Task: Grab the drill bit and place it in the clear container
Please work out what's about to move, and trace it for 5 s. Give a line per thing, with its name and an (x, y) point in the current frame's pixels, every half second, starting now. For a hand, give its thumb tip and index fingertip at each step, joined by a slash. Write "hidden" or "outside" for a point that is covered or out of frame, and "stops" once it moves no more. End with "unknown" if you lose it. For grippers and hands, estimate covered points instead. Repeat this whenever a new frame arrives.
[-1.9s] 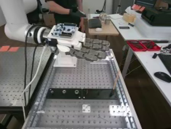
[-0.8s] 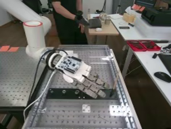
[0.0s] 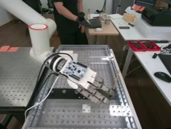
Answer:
five-fingered robot hand: (93, 84)/(100, 87) (94, 87)/(102, 89) (95, 87)/(102, 89) (96, 88)/(102, 90) (97, 88)/(101, 90) stops

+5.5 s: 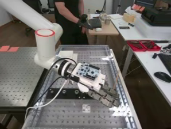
thin metal drill bit: hidden hidden hidden hidden hidden hidden hidden (98, 64) (95, 50) (93, 44) (94, 48)
five-fingered robot hand: (98, 88)/(100, 89) (98, 88)/(100, 90) (98, 89)/(100, 90) (98, 88)/(100, 90) (98, 88)/(100, 89) (98, 88)/(100, 89) (102, 82)/(104, 84) (97, 61)/(99, 62) (94, 48)/(97, 49) (92, 43)/(95, 43) (93, 47)/(96, 47)
human hand in black glove on the left: (88, 27)/(90, 28) (88, 27)/(90, 28) (88, 27)/(90, 28) (88, 27)/(90, 28) (88, 27)/(90, 28) (88, 26)/(90, 27) (88, 20)/(90, 21) (87, 12)/(89, 13) (87, 11)/(89, 12) (88, 12)/(90, 13) (88, 14)/(89, 16)

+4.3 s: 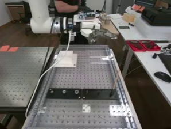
thin metal drill bit: (93, 42) (94, 47) (93, 49) (93, 51) (94, 56) (95, 60) stops
five-fingered robot hand: (92, 40)/(95, 41) (93, 46)/(96, 46) (93, 48)/(95, 48) (92, 49)/(95, 49) (92, 48)/(98, 50) (92, 46)/(103, 48) (89, 36)/(104, 37) (74, 15)/(97, 13) (64, 4)/(89, 2) (62, 4)/(87, 2) (61, 4)/(86, 2)
human hand in black glove on the left: (88, 11)/(90, 12) (88, 14)/(90, 15) (88, 15)/(89, 16) (88, 16)/(89, 17) (87, 15)/(91, 17) (86, 12)/(91, 14) (86, 9)/(90, 11) outside outside outside outside
bare human hand on the right: outside (80, 27)/(83, 32) (80, 27)/(83, 32) (80, 27)/(83, 32) (80, 27)/(83, 32) (80, 27)/(83, 32) (80, 27)/(83, 31) (88, 24)/(94, 23) stops

